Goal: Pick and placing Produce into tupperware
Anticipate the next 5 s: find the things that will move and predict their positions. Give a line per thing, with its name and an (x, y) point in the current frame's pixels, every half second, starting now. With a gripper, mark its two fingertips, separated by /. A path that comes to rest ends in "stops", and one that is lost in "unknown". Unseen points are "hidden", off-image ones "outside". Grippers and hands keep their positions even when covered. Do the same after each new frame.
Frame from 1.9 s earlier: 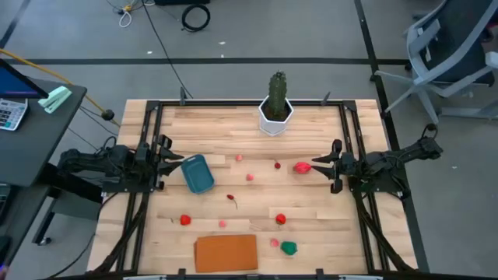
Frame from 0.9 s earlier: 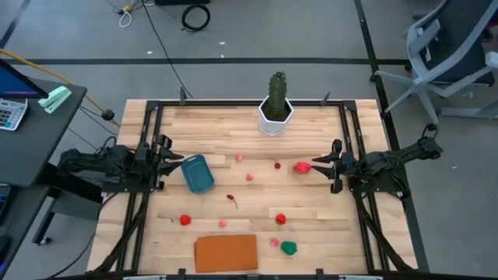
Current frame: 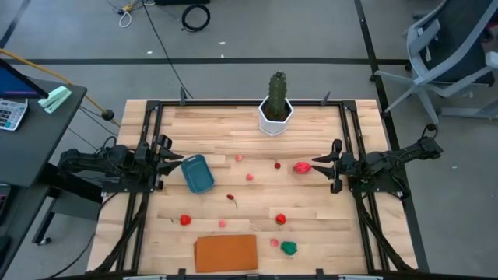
large pinkish-red fruit: (302, 167) (302, 167) (302, 167) (302, 167) (302, 167) (301, 167) (300, 168) (287, 161) (273, 154) (224, 155) (202, 171)
robot's left gripper: (183, 157)/(182, 162) (181, 156)/(180, 161) (181, 156)/(180, 160) (181, 157)/(180, 160) (180, 157)/(180, 159) (180, 157)/(180, 159) (180, 157)/(180, 159) (180, 157)/(180, 159) (178, 156)/(178, 158) (172, 152)/(171, 154) (170, 152)/(170, 153)
robot's right gripper: (311, 166)/(312, 160) (316, 163)/(316, 156) (312, 166)/(312, 158) (303, 170)/(302, 155) (304, 173)/(302, 159) (305, 175)/(303, 162) (305, 178)/(302, 166) (303, 175)/(301, 165) (267, 160)/(266, 148) (217, 162)/(216, 149) (198, 179)/(196, 167)

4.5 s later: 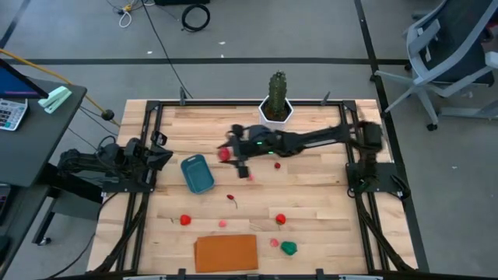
large pinkish-red fruit: (224, 155) (202, 171) (202, 174) (202, 177) stops
robot's right gripper: (217, 162)/(216, 149) (198, 179)/(196, 167) (200, 186)/(198, 174) (200, 185)/(198, 173) (199, 185)/(197, 172) (204, 180)/(202, 167) (251, 175)/(249, 164) (252, 181)/(250, 171) (251, 183)/(249, 173) (245, 173)/(244, 170) (210, 169)/(209, 164)

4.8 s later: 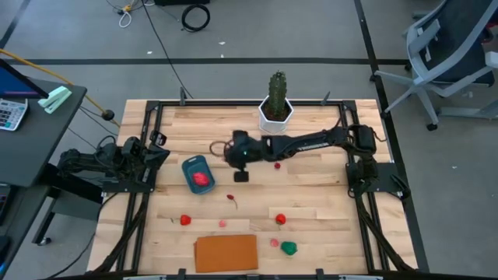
small pink raspberry: hidden hidden hidden hidden hidden hidden hidden (205, 170) (203, 172) (205, 175) (207, 181)
robot's left gripper: (169, 152)/(169, 152) (167, 151)/(167, 151) (167, 150)/(166, 151) (168, 151)/(167, 152) (167, 151)/(167, 152) (167, 151)/(167, 152) (168, 151)/(167, 152) (167, 150)/(166, 152) (161, 148)/(160, 149) (157, 146)/(156, 147) (157, 146)/(156, 148)
robot's right gripper: (224, 160)/(224, 156) (201, 177)/(200, 173) (201, 169)/(200, 160) (230, 158)/(230, 149) (239, 162)/(239, 154) (237, 161)/(237, 154) (219, 157)/(220, 153) (204, 174)/(203, 169) (203, 174)/(202, 169) (203, 177)/(203, 172) (206, 184)/(205, 175)

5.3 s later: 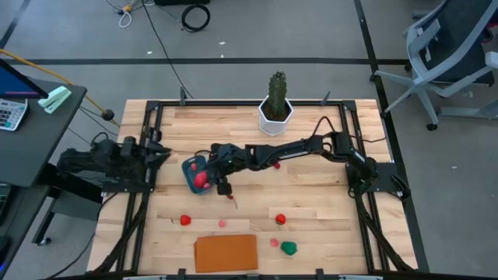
robot's left gripper: (172, 151)/(172, 155) (177, 174)/(176, 179) (180, 205)/(182, 210) (174, 219)/(177, 224) (173, 219)/(176, 224) (173, 218)/(175, 223) (185, 215)/(185, 215) (185, 179)/(185, 179) (192, 167)/(192, 167) (194, 165)/(194, 165) (191, 171)/(192, 171)
robot's right gripper: (204, 180)/(203, 170) (212, 182)/(209, 173) (226, 170)/(223, 160) (248, 143)/(248, 134) (263, 120)/(265, 109) (263, 119)/(265, 109) (263, 119)/(265, 109) (263, 119)/(265, 109) (265, 121)/(267, 111) (276, 128)/(278, 118) (276, 128)/(279, 119)

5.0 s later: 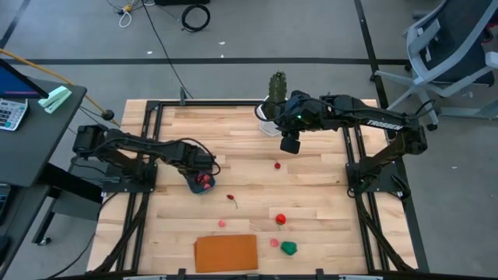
small pink raspberry: hidden hidden (191, 170) (191, 170) (191, 170) (191, 170) (191, 170) (191, 170) (190, 169) (194, 173) (199, 178)
dark red cherry: (278, 166) (278, 166) (278, 166) (278, 166) (278, 166) hidden hidden (231, 167) (214, 176) hidden hidden
robot's left gripper: (191, 171)/(192, 171) (191, 168)/(194, 172) (216, 157)/(219, 163) (225, 164)/(227, 170) (226, 164)/(228, 169) (228, 164)/(230, 169) (228, 164)/(230, 169) (233, 136)/(234, 140) (231, 109)/(233, 112) (220, 111)/(221, 114) (216, 112)/(216, 113)
robot's right gripper: (276, 128)/(279, 119) (276, 128)/(279, 119) (279, 143)/(280, 135) (276, 162)/(277, 154) (277, 167)/(278, 159) (276, 170)/(277, 163) (276, 165)/(276, 163) (249, 165)/(249, 161) (207, 181)/(206, 177) (207, 188)/(205, 182) (225, 184)/(224, 175)

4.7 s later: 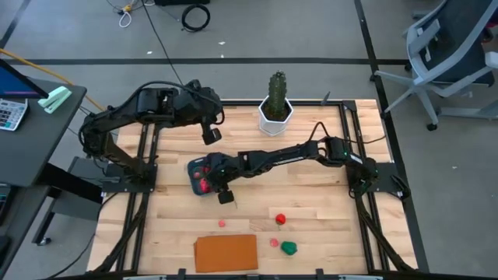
small dark red chili: (231, 198) (231, 198) (231, 198) hidden (229, 201) hidden hidden hidden hidden hidden (215, 193)
robot's left gripper: (220, 110)/(221, 112) (211, 114)/(212, 116) (205, 116)/(206, 118) stops
robot's right gripper: (207, 188)/(204, 180) (237, 184)/(235, 176) (236, 200)/(234, 192) (234, 197)/(234, 189) (232, 199)/(232, 191) (229, 208)/(228, 199) (228, 205)/(228, 197) (230, 202)/(230, 201) (233, 200)/(233, 199) (217, 189)/(217, 189) (213, 189)/(212, 185)

